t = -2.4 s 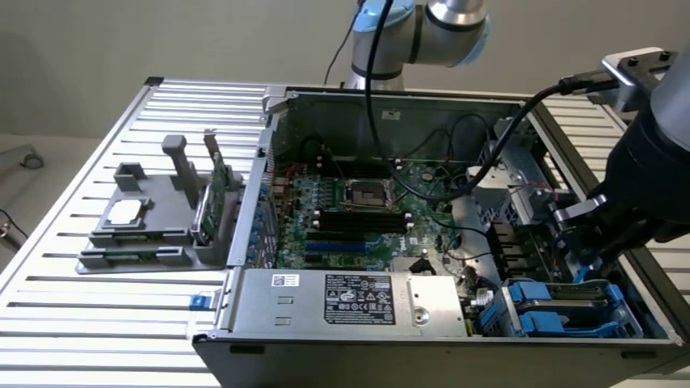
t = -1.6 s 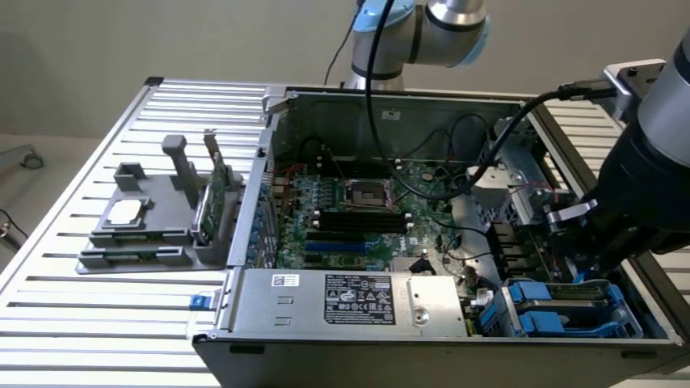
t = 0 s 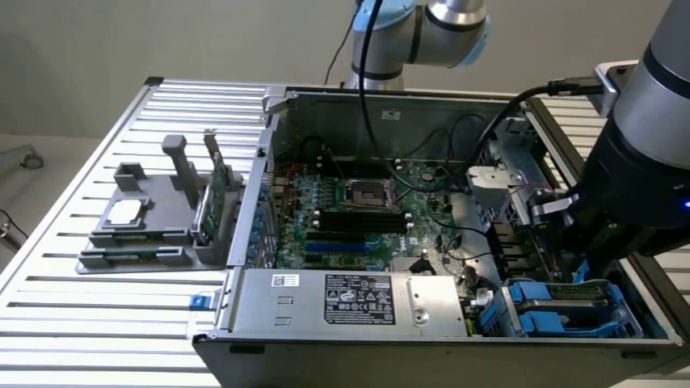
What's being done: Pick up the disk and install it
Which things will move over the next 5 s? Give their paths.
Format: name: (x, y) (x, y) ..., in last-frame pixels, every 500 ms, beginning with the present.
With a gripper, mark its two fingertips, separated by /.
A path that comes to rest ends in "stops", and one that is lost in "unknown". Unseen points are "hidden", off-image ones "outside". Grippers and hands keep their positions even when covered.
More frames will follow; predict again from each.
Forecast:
gripper: (590, 264)/(570, 263) (587, 256)/(566, 255) (585, 247)/(565, 246) (590, 242)/(569, 241) (596, 242)/(575, 242) (600, 246)/(578, 245) (600, 250)/(579, 249) stops

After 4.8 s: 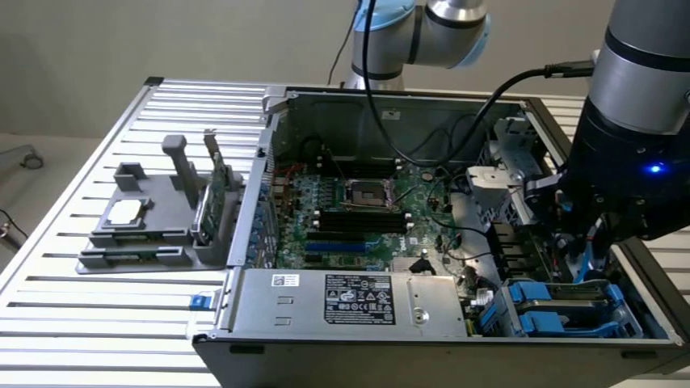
gripper: (595, 251)/(574, 249) (593, 250)/(572, 248) (591, 246)/(570, 244) (584, 245)/(576, 244) (583, 244)/(575, 243) (581, 240)/(573, 240) (580, 239)/(572, 239) (582, 244)/(574, 244) (587, 253)/(579, 252) (589, 261)/(581, 260) (592, 270)/(584, 269)

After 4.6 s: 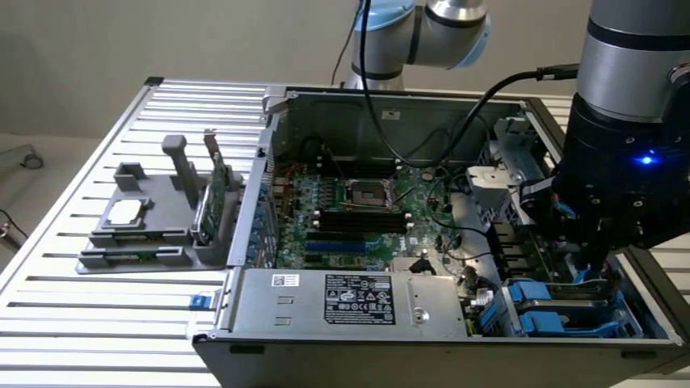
gripper: (590, 263)/(582, 262) (592, 271)/(584, 270) (586, 273)/(578, 272) (582, 274)/(573, 274) (579, 276)/(571, 275) (584, 277)/(564, 275) (590, 278)/(564, 275) (602, 278)/(576, 275) (610, 280)/(583, 277) (614, 283)/(587, 280) (616, 288)/(589, 284)

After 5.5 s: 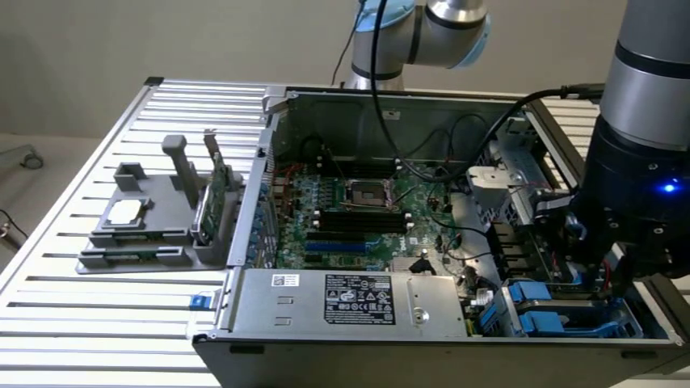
gripper: (615, 289)/(588, 284) (610, 284)/(584, 279) (610, 283)/(583, 277) (614, 283)/(587, 277) (618, 285)/(591, 278) (621, 287)/(593, 280) (623, 292)/(595, 284) (624, 296)/(596, 287) (624, 300)/(596, 291) stops

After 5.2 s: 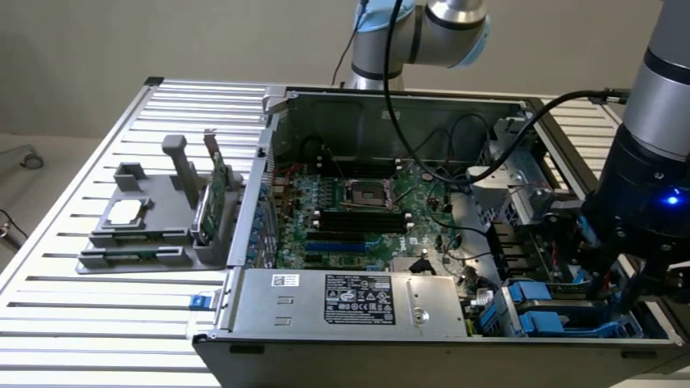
gripper: (622, 305)/(595, 295) (613, 306)/(586, 295) (607, 305)/(580, 293) (609, 301)/(582, 289) (614, 296)/(586, 284) (613, 292)/(586, 279) (616, 287)/(588, 274) (626, 284)/(599, 271) (636, 282)/(608, 269) (636, 281)/(609, 268) (631, 286)/(605, 272)

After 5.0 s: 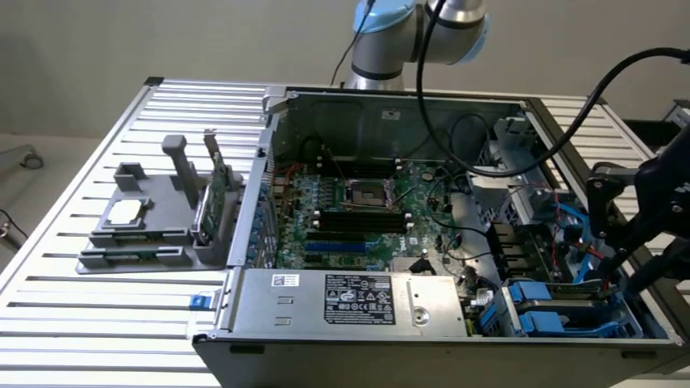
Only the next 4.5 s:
gripper: (631, 286)/(605, 272) (626, 294)/(601, 280) (621, 300)/(596, 285) (615, 304)/(591, 289) (609, 307)/(587, 290) (604, 309)/(583, 291) (603, 308)/(583, 291) (607, 307)/(587, 289) stops

